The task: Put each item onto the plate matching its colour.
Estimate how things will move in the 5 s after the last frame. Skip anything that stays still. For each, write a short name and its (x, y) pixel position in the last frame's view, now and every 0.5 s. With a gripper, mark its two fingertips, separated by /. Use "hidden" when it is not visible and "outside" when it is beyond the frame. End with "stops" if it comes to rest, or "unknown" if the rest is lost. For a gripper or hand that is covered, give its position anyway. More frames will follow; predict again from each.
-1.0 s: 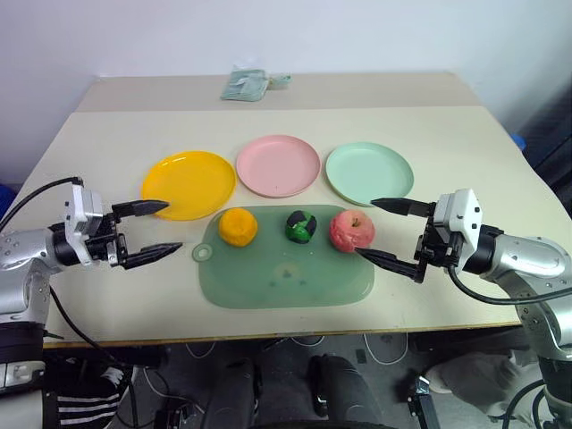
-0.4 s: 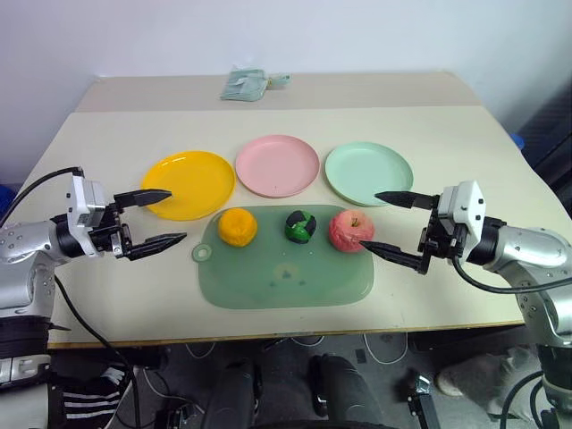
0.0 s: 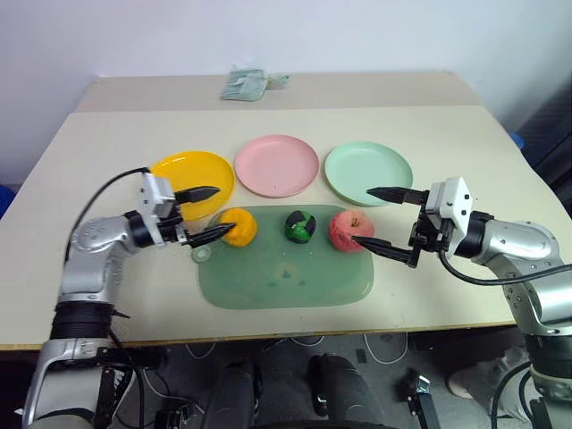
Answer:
yellow-orange fruit: (238, 227) (241, 229) (204, 173) (188, 174) (193, 181) stops
green and black toy fruit: (300, 227) (300, 227) (300, 227) (300, 227) (300, 227) (300, 227) (300, 227) (300, 227) (300, 227) (314, 204) (347, 158)
left gripper: (221, 189)/(237, 223) (236, 213)/(255, 243) (192, 167)/(226, 184) (177, 164)/(211, 180) (182, 164)/(214, 175) (215, 187)/(233, 215) (221, 192)/(234, 228) (216, 198)/(227, 236) (214, 205)/(226, 242) (209, 189)/(224, 227) (197, 163)/(220, 198)
right gripper: (366, 191)/(351, 237) (369, 189)/(353, 235) (368, 184)/(352, 231) (366, 154)/(342, 197) (365, 158)/(342, 201) (362, 160)/(339, 202) (334, 168)/(314, 208) (295, 190)/(282, 224) (291, 215)/(289, 240) (304, 196)/(305, 213) (339, 150)/(334, 161)

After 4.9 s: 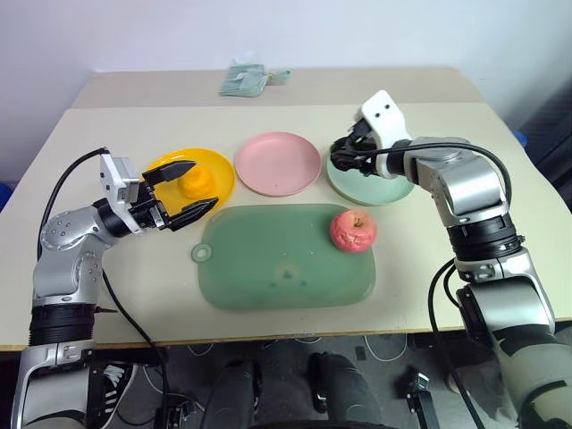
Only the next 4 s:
green and black toy fruit: (345, 154) (356, 173) (348, 171) stops
pink-red apple: (352, 231) (352, 231) (352, 231) (353, 229) (354, 227) (337, 217) (301, 168) (281, 169) (279, 174)
left gripper: (197, 163)/(219, 198) (200, 164)/(223, 198) (206, 183)/(223, 218) (215, 196)/(228, 235) (224, 209)/(233, 251) (217, 194)/(232, 231) (204, 179)/(228, 208) (199, 181)/(226, 208) (197, 179)/(222, 208)
right gripper: (335, 147)/(331, 159) (352, 162)/(348, 171) (357, 161)/(333, 189) (355, 184)/(337, 215) (353, 206)/(341, 241) (339, 197)/(324, 229) (303, 151)/(287, 177) (281, 155)/(266, 176) (320, 128)/(294, 156)

